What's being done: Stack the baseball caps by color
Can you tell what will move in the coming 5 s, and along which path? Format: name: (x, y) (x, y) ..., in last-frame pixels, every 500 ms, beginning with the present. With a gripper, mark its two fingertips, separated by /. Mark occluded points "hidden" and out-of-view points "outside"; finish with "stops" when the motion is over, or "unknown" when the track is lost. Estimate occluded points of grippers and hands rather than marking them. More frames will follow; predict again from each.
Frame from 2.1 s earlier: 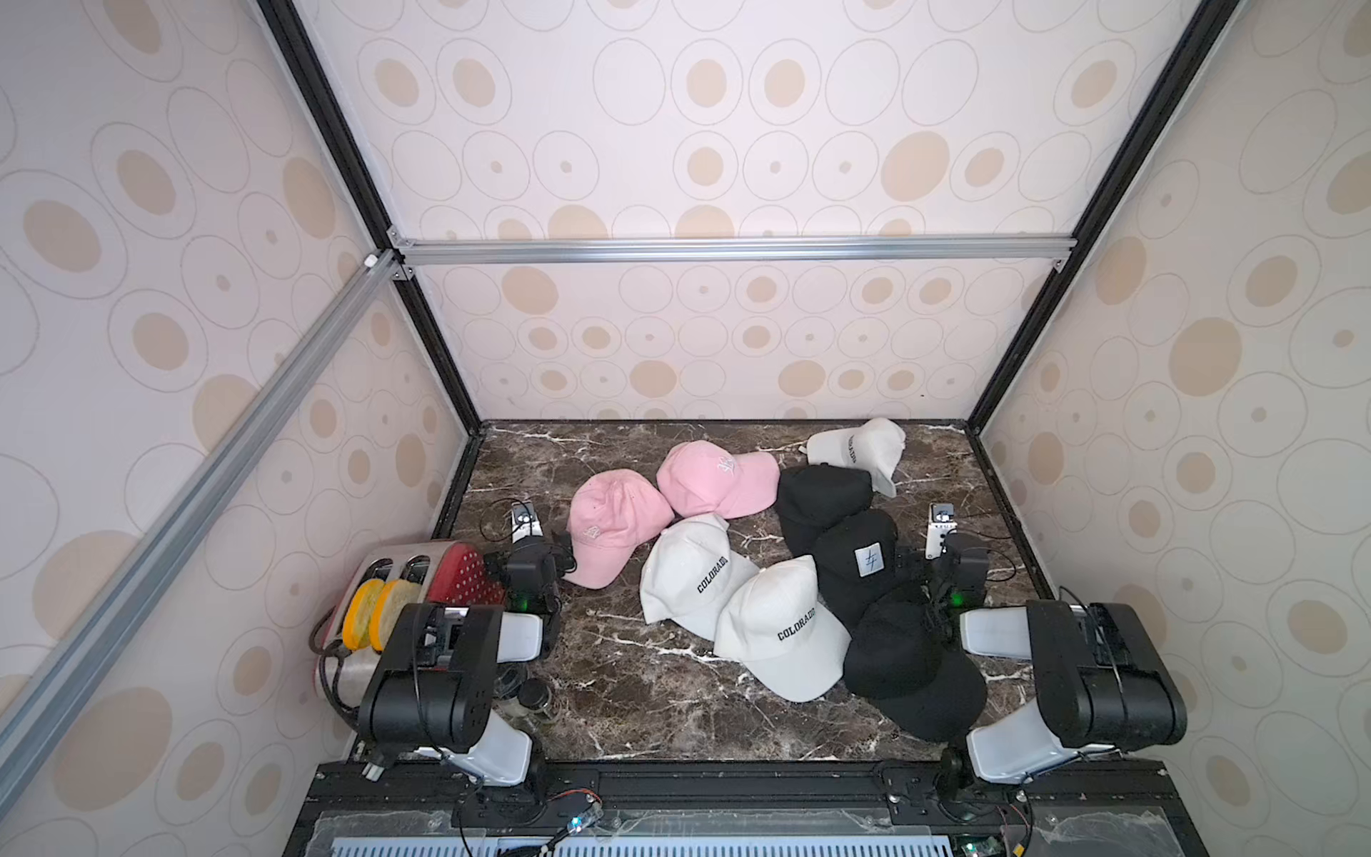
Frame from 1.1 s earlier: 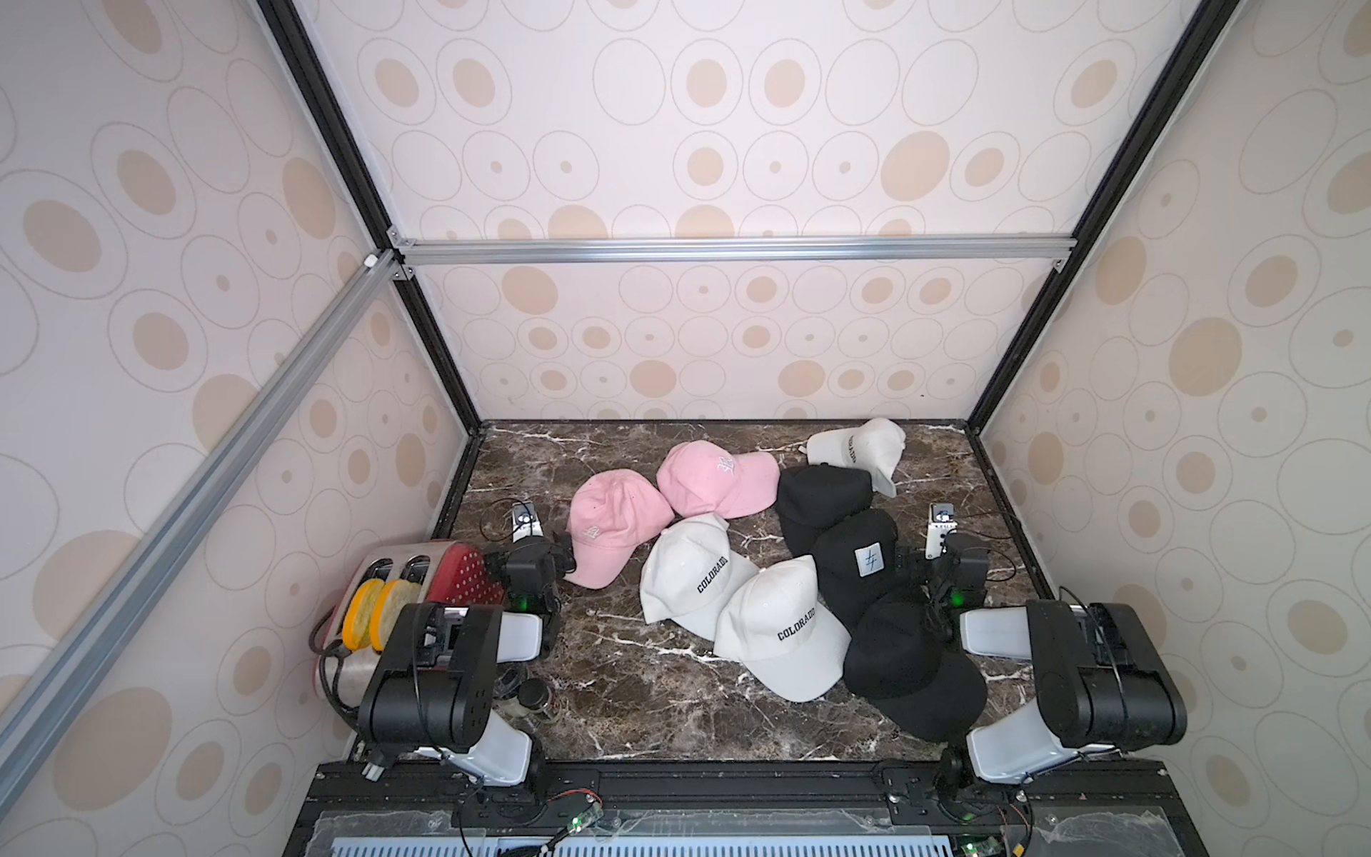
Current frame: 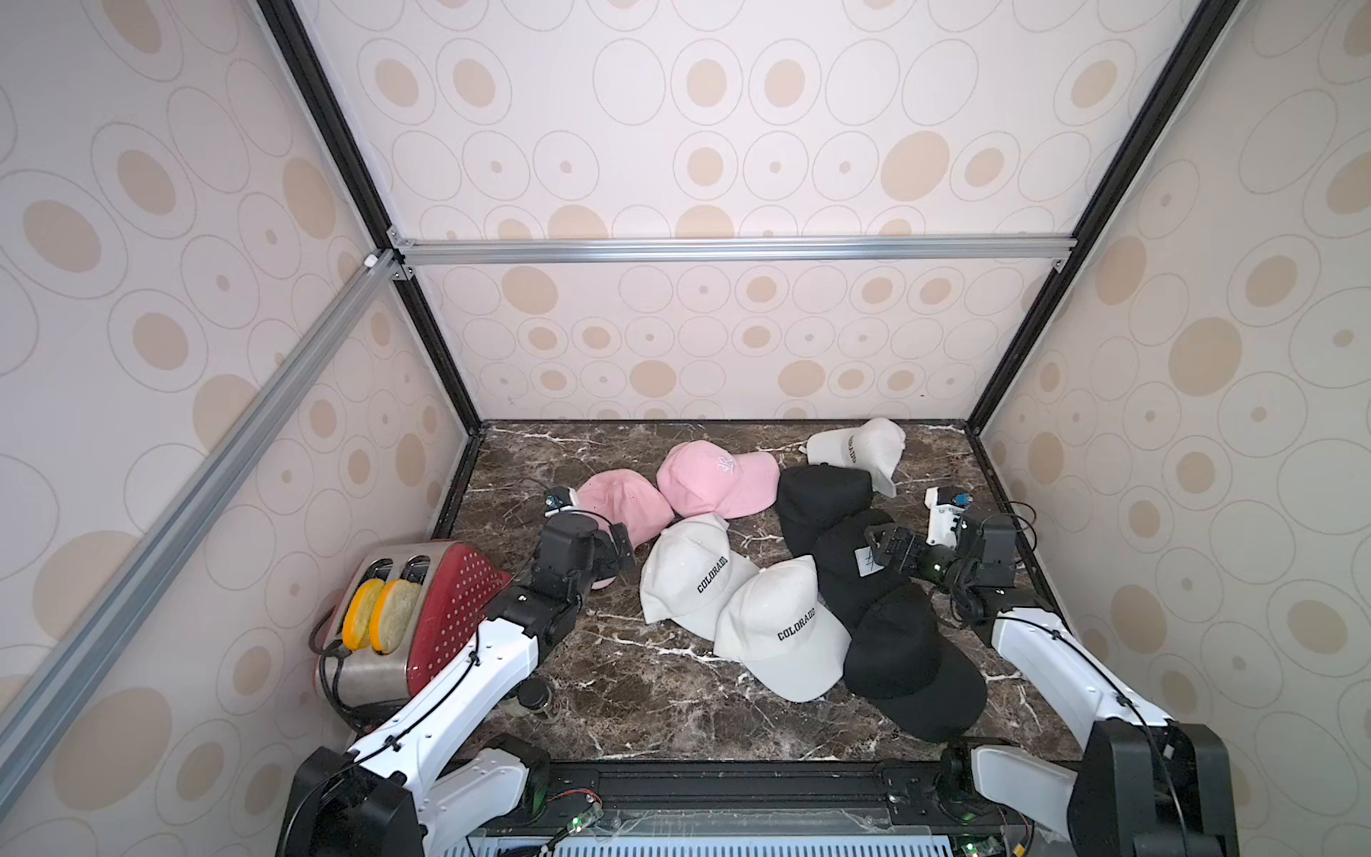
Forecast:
robot's left gripper: (572, 545)/(626, 530) (638, 586)/(679, 571) (647, 581)/(685, 573) (667, 574)/(682, 572) (673, 560)/(677, 560) (636, 557)/(662, 553) (639, 588)/(670, 584) (662, 594)/(680, 592) (655, 581)/(657, 581) (668, 581)/(669, 582) (669, 581)/(670, 581)
robot's right gripper: (868, 531)/(911, 543) (861, 520)/(904, 521) (849, 528)/(890, 526) (835, 527)/(877, 519) (812, 527)/(851, 511) (767, 530)/(790, 494) (729, 550)/(730, 515) (726, 564)/(727, 531) (726, 559)/(731, 513) (725, 541)/(719, 491) (721, 544)/(716, 523)

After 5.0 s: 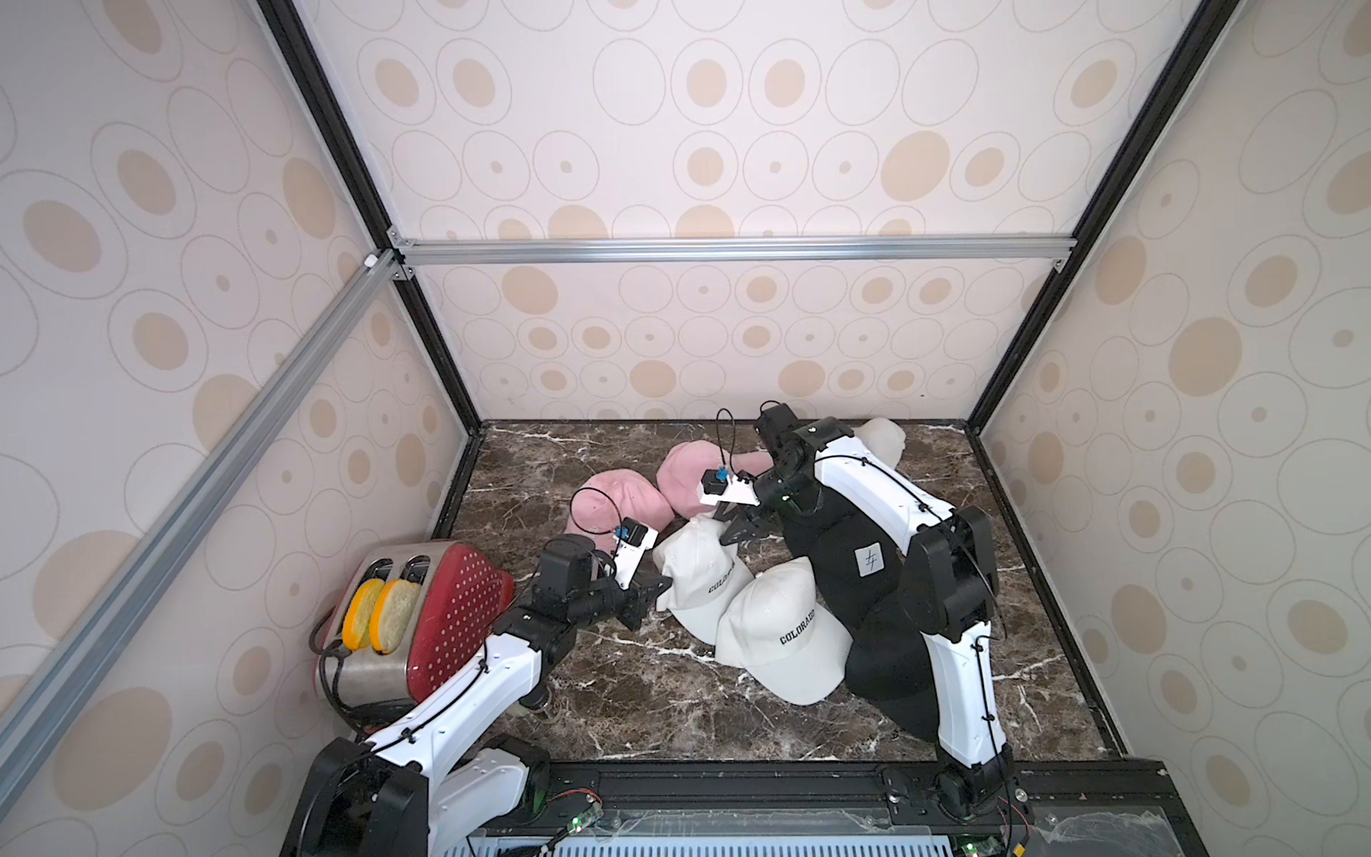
white Colorado cap: (703, 576) (695, 551) (682, 542) (668, 554) (664, 605) (657, 626) (656, 618) (656, 607) (652, 596) (645, 579) (647, 581)
robot's left gripper: (669, 581)/(670, 581) (652, 568)/(654, 569) (554, 564)/(607, 544) (499, 601)/(552, 565) (510, 598)/(561, 563) (526, 597)/(576, 565) (533, 594)/(584, 565) (540, 595)/(591, 568) (548, 596)/(599, 572) (552, 597)/(603, 574) (582, 583)/(630, 565)
robot's right gripper: (721, 544)/(716, 523) (720, 523)/(720, 520) (715, 509)/(716, 507) (691, 527)/(692, 526) (684, 592)/(685, 591) (674, 598)/(675, 597) (673, 582)/(674, 581) (675, 572)/(676, 571) (661, 556)/(663, 555) (657, 546)/(664, 543) (681, 538)/(705, 524)

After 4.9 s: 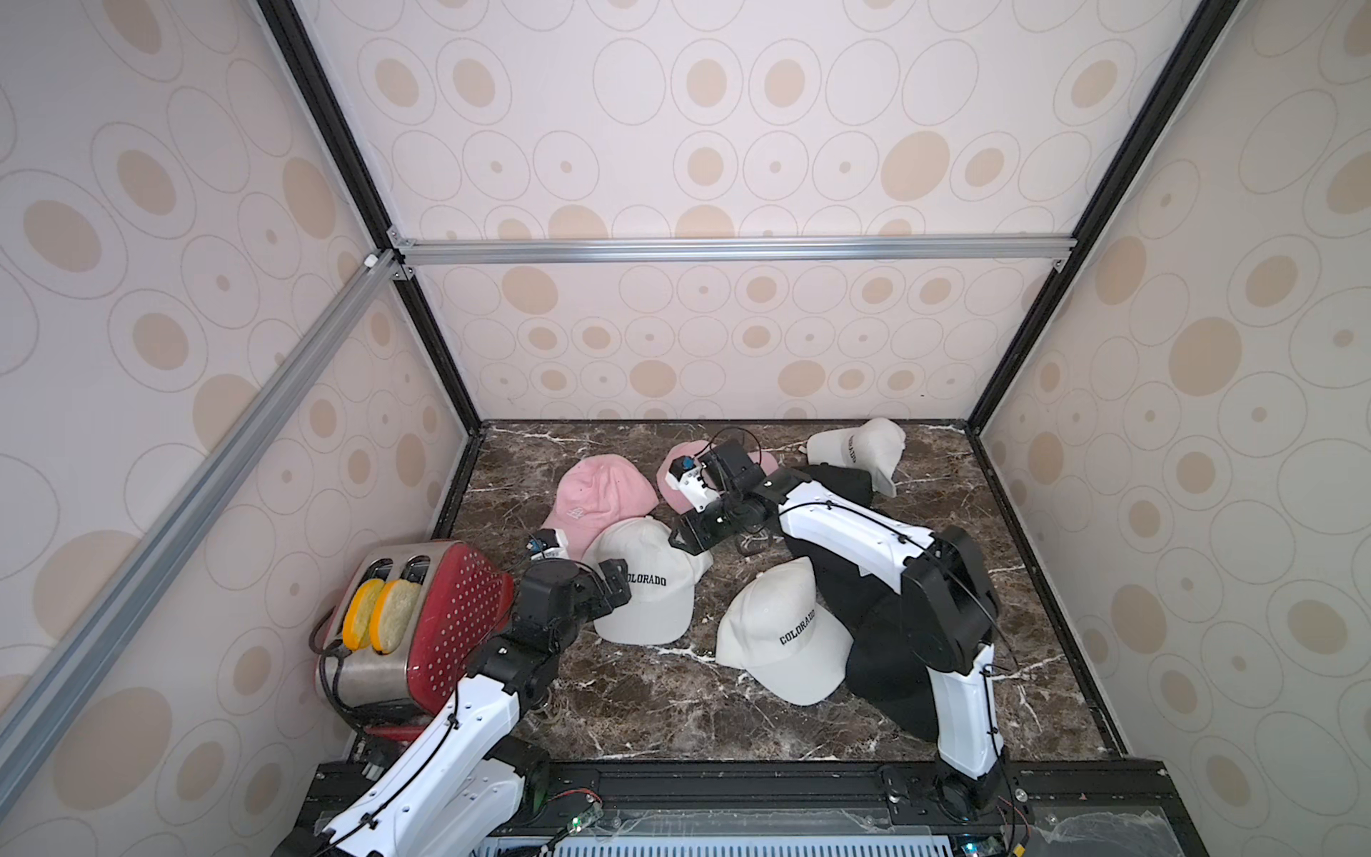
white Colorado cap: (784, 632) (784, 632) (784, 632) (784, 632) (784, 632) (784, 632) (784, 632) (784, 632) (779, 629) (763, 627) (742, 642)
robot's left gripper: (574, 583)/(623, 564) (611, 597)/(655, 581) (631, 616)/(671, 603) (624, 611)/(666, 602) (668, 599)/(713, 602) (716, 614)/(754, 626) (730, 610)/(763, 623) (749, 608)/(765, 616) (757, 612)/(758, 613) (742, 588)/(743, 590) (723, 617)/(722, 619)
robot's right gripper: (672, 541)/(692, 530) (723, 543)/(764, 522) (756, 568)/(799, 546) (784, 600)/(828, 582) (789, 611)/(830, 598) (799, 599)/(843, 587) (798, 600)/(841, 588) (794, 605)/(836, 593) (790, 591)/(830, 570) (805, 582)/(847, 558) (802, 591)/(830, 544)

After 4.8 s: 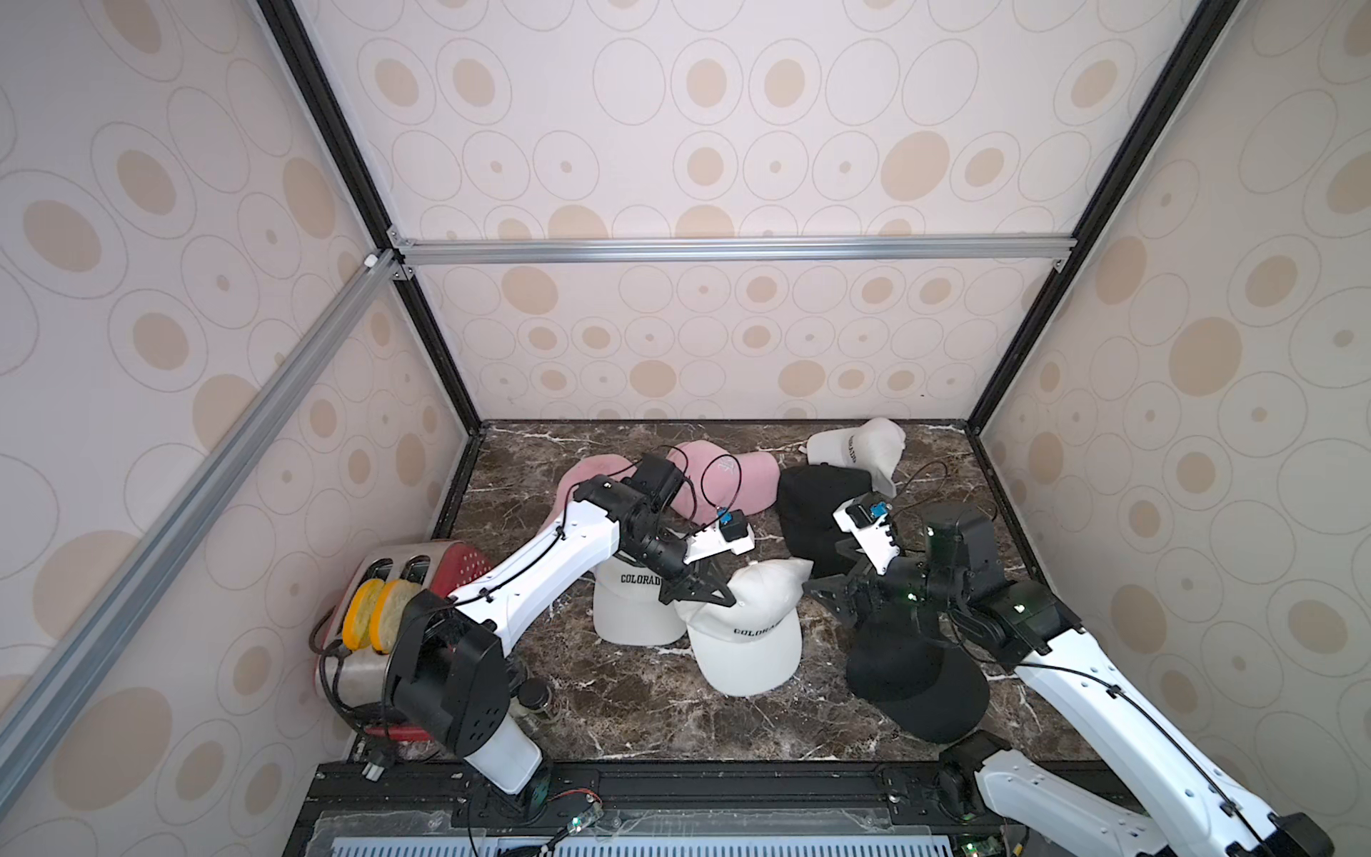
white Colorado cap: (745, 626) (737, 666) (730, 677) (739, 657) (747, 641) (759, 614) (756, 589) (728, 574) (698, 587) (662, 584) (645, 583)
robot's left gripper: (732, 600)/(732, 602) (714, 636)/(712, 639) (711, 644)/(710, 647) (718, 631)/(717, 634) (722, 617)/(722, 620) (711, 542)/(733, 583) (623, 512)/(678, 513) (582, 561)/(637, 548) (512, 606)/(571, 580) (503, 611)/(562, 584) (551, 597)/(607, 579)
robot's right gripper: (805, 585)/(839, 547) (780, 628)/(789, 569) (772, 636)/(765, 591) (765, 632)/(763, 606) (768, 615)/(768, 606) (765, 595)/(766, 592) (759, 563)/(761, 560) (740, 552)/(742, 549) (707, 559)/(708, 557) (661, 551)/(661, 548) (644, 557)/(644, 555)

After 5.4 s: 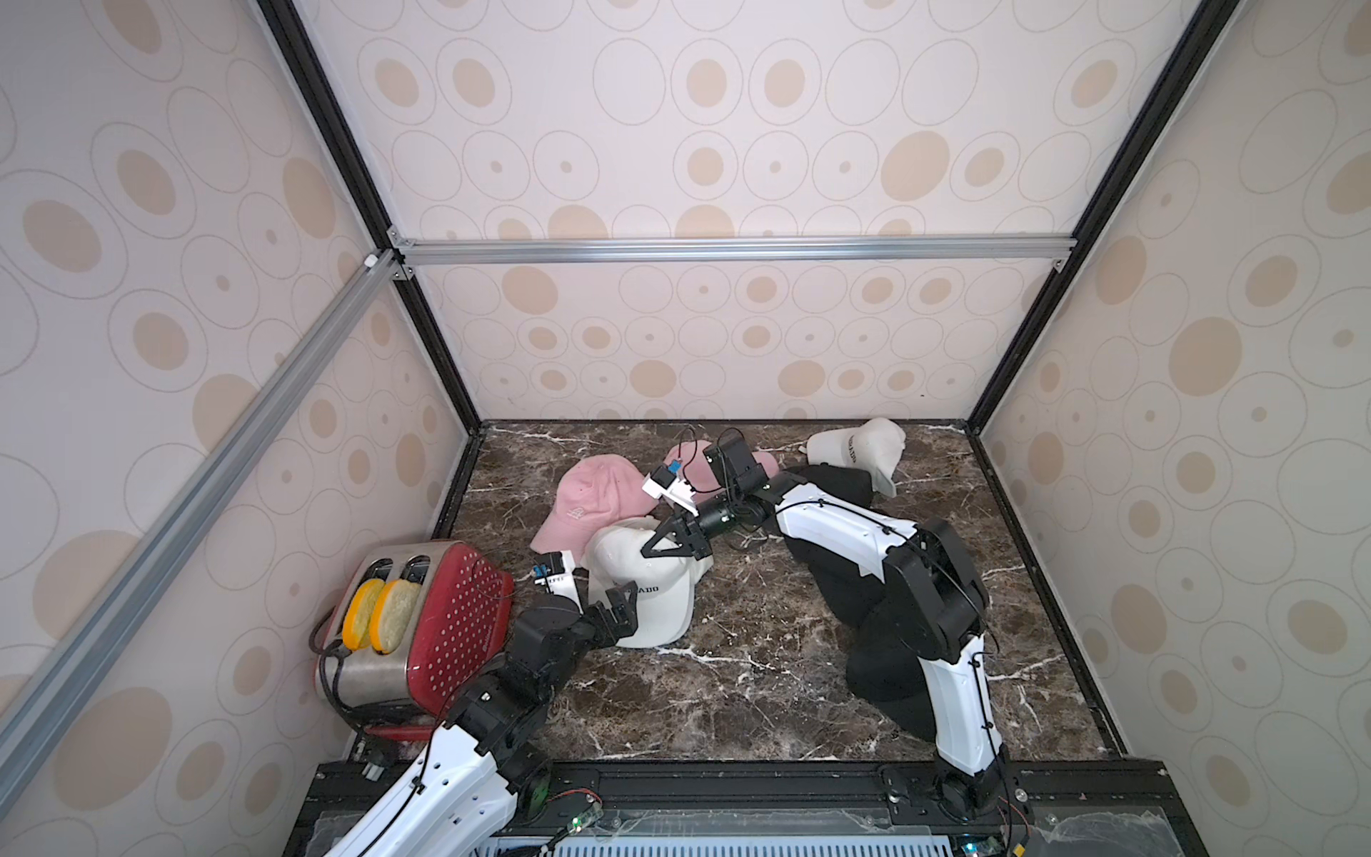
robot's left gripper: (583, 597)/(634, 586) (603, 593)/(653, 587) (621, 604)/(669, 600) (608, 592)/(657, 589) (625, 594)/(673, 593) (635, 608)/(681, 609) (635, 606)/(681, 606) (620, 572)/(669, 572) (570, 585)/(623, 569) (544, 595)/(599, 573) (549, 598)/(604, 577)
robot's right gripper: (643, 552)/(643, 551) (653, 540)/(653, 538) (655, 547)/(656, 545) (653, 533)/(654, 532) (660, 525)/(660, 524) (667, 548)/(668, 547) (664, 535)/(673, 532) (687, 521)/(718, 503) (685, 536)/(708, 513) (646, 568)/(660, 545) (643, 569)/(660, 548)

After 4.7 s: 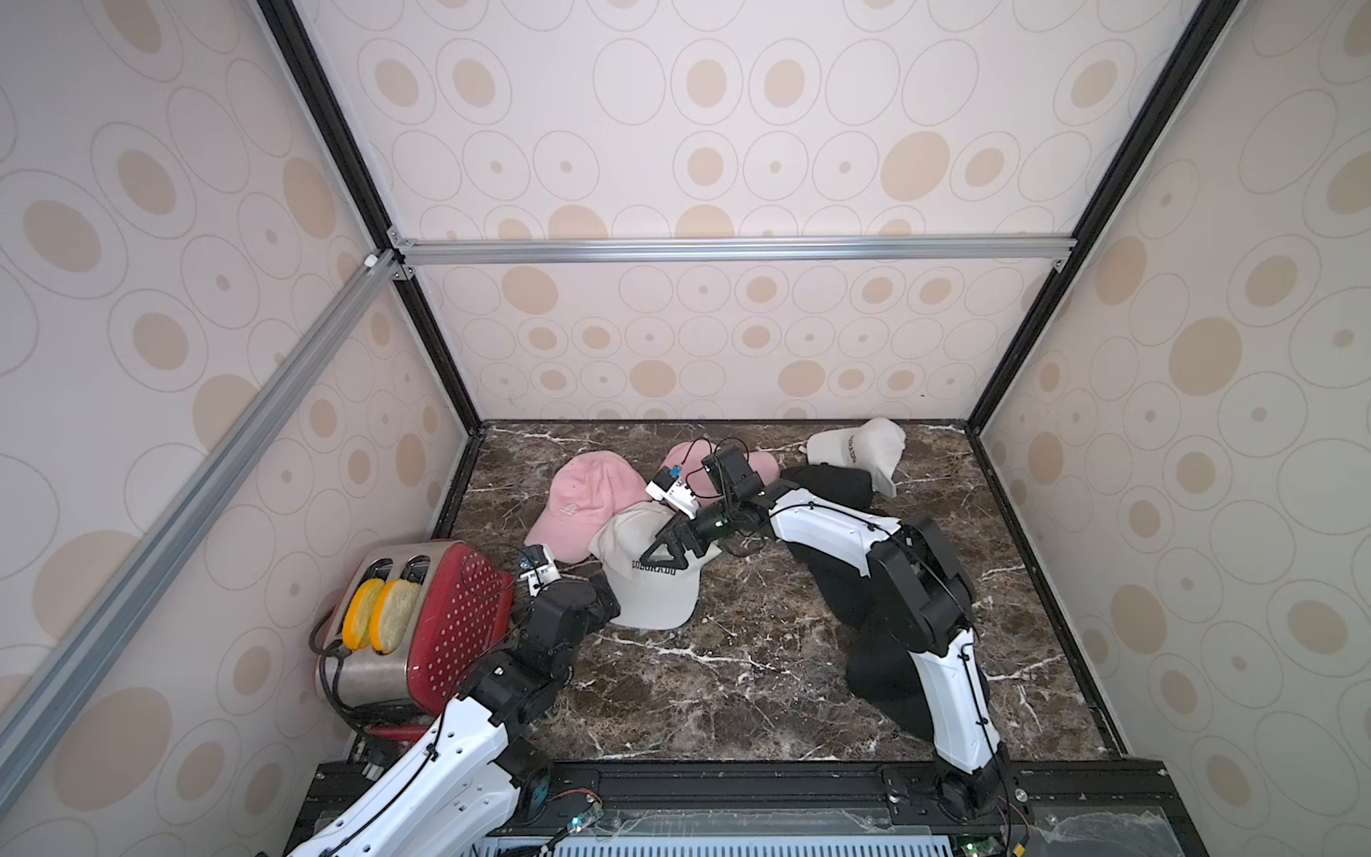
white baseball cap: (861, 452) (861, 452) (861, 452) (861, 452) (861, 452) (861, 452) (863, 452) (904, 467) (869, 473) (834, 479) (805, 484)
robot's left gripper: (546, 596)/(602, 574) (552, 598)/(607, 577) (563, 591)/(618, 574) (592, 570)/(647, 559) (617, 569)/(670, 564) (620, 565)/(672, 562) (619, 568)/(671, 565) (614, 568)/(667, 565) (613, 568)/(666, 565) (597, 562)/(650, 549) (609, 540)/(663, 539)
robot's right gripper: (641, 562)/(658, 540) (643, 566)/(662, 545) (733, 490)/(769, 476) (872, 462)/(917, 465) (879, 470)/(909, 485) (876, 454)/(895, 465) (887, 457)/(888, 458) (912, 452)/(914, 453) (916, 451)/(918, 452) (878, 455)/(880, 455) (812, 475)/(813, 474)

